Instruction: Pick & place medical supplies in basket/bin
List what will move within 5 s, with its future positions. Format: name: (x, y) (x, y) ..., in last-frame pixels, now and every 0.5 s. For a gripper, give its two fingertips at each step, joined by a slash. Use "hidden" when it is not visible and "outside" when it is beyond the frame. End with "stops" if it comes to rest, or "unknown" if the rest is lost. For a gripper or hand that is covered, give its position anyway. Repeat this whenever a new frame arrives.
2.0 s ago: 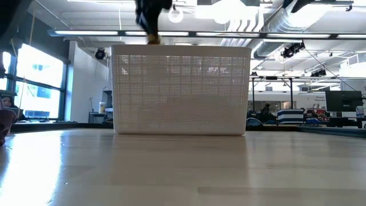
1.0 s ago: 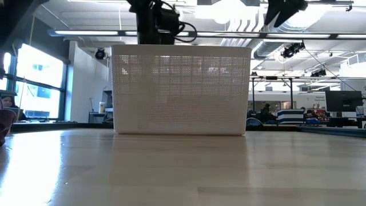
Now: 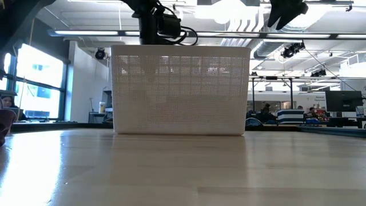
robot's left gripper: (150, 74)/(152, 73) (160, 53)/(165, 50) (171, 18)/(178, 11) outside outside outside outside outside outside outside outside
robot's right gripper: (269, 27)/(276, 30) (263, 20)/(269, 28) (263, 6)/(262, 20) (296, 20)/(286, 41) (333, 1)/(312, 33) outside outside outside outside outside outside

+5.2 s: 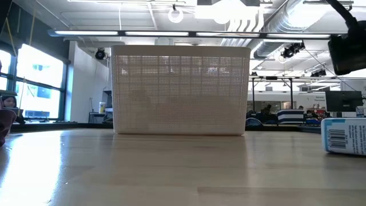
blue and white box with barcode: (351, 136) (344, 83) (327, 15) hidden hidden hidden hidden hidden hidden hidden hidden

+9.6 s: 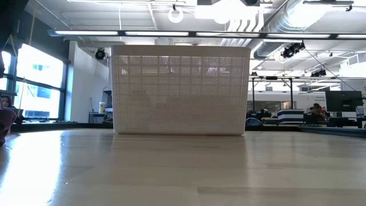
robot's left gripper: outside outside outside (179, 12)/(182, 5) (166, 57)/(168, 53) (159, 75)/(162, 71) (149, 85)/(153, 82) (144, 95)/(149, 93) (147, 94)/(152, 91) (143, 93)/(152, 86) (150, 69)/(158, 64)
robot's right gripper: outside outside outside (245, 1)/(246, 15) (244, 5)/(250, 16) (244, 11)/(251, 21) (244, 14)/(252, 24) (243, 16)/(250, 26) (242, 18)/(249, 28) (242, 17)/(248, 27) (268, 33)/(275, 44)

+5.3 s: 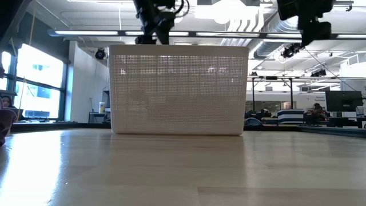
white patterned packet: hidden hidden hidden hidden hidden hidden hidden hidden (290, 31) hidden (173, 28)
robot's left gripper: (157, 52)/(167, 45) (175, 12)/outside outside outside outside outside outside outside outside (170, 4)/outside (155, 5)/outside
robot's right gripper: (297, 31)/(301, 46) outside outside outside outside outside outside outside outside outside outside

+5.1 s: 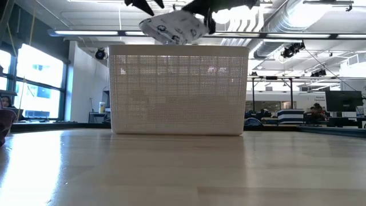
robot's left gripper: (154, 7)/outside (149, 13)/(158, 5) (150, 18)/(159, 11) (151, 19)/(159, 13) (149, 21)/(157, 14) (148, 21)/(156, 15) (153, 22)/(160, 14) (169, 34)/(175, 23) (178, 66)/(185, 58) (181, 72)/(189, 65) (184, 80)/(193, 73)
robot's right gripper: (183, 5)/(183, 5) (178, 14)/(178, 14) (184, 38)/(184, 38) (195, 53)/(195, 53) (187, 42)/(187, 42) (204, 62)/(204, 63) (203, 56)/(209, 62) (214, 45)/(220, 52) (226, 8)/(230, 15) outside/(243, 2) outside/(246, 2)

